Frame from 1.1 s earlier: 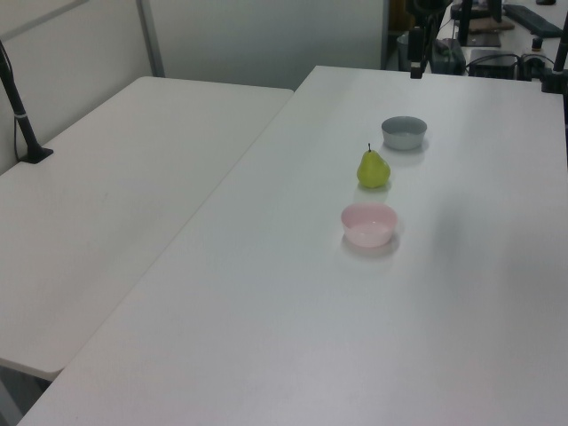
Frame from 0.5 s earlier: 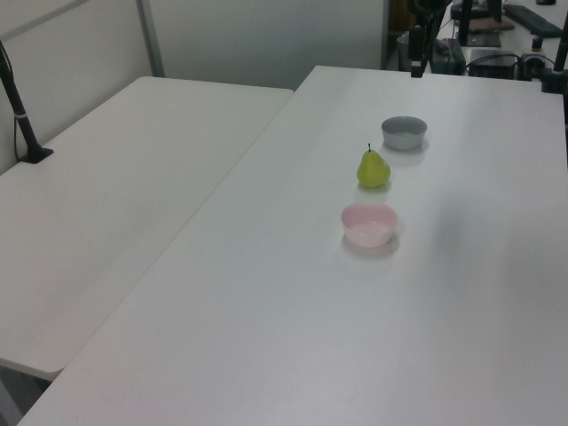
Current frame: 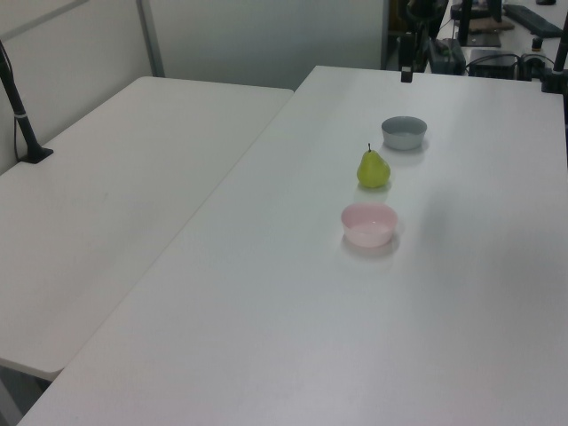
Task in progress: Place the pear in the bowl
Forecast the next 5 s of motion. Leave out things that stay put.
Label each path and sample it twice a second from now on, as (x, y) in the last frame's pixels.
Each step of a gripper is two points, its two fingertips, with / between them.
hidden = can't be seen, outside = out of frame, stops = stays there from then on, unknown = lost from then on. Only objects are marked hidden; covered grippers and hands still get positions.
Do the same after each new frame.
green pear: (374, 170) (374, 170) (374, 170) (374, 170) (373, 170) (372, 151) (384, 109) (384, 102) (379, 119) (378, 152) (376, 183)
gripper: (416, 64)/(406, 82) (394, 94)/(389, 112) (385, 134)/(382, 155) (379, 156)/(376, 177) (375, 162)/(373, 180) (373, 153)/(371, 170) (387, 101)/(385, 118) (392, 84)/(390, 101) (381, 117)/(380, 135) (383, 142)/(381, 161) (378, 178)/(377, 198)

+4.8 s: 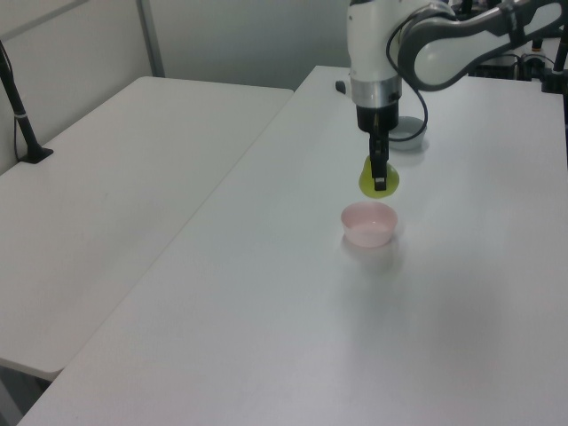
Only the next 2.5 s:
green pear: (379, 176) (373, 195) (372, 203) (373, 213) stops
gripper: (381, 169)/(380, 189) (375, 190)/(373, 211) (374, 193)/(372, 214) (374, 188)/(372, 214) (375, 166)/(371, 192) (406, 99)/(399, 122)

